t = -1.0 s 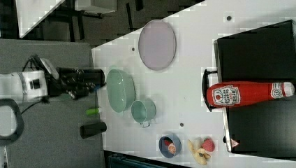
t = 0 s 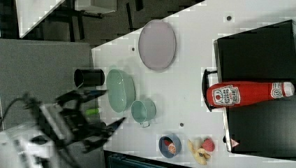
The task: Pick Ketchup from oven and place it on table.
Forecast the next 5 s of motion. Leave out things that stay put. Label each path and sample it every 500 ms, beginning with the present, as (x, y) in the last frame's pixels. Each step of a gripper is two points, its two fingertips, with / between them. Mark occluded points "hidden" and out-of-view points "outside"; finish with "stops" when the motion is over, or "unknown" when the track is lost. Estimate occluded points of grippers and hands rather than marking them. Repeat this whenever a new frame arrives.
red ketchup bottle: (249, 93) (249, 93) (249, 93) (249, 93) (249, 94) (235, 91) (218, 87) (144, 64) (137, 71) (148, 86) (173, 88)
robot gripper: (107, 91)/(125, 118) (175, 90)/(187, 122) (209, 78)/(217, 111) (232, 73)/(236, 106) (238, 80)/(239, 109) (222, 79)/(225, 107) (202, 78)/(206, 104) (130, 61)/(148, 81) (126, 70)/(143, 85) (140, 84)/(154, 96) (166, 87)/(178, 98)

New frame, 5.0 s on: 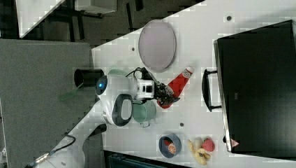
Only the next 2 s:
robot gripper: (168, 87)/(180, 98) (157, 80)/(169, 93) (138, 74)/(151, 89) (92, 73)/(106, 90) (68, 73)/(83, 90)

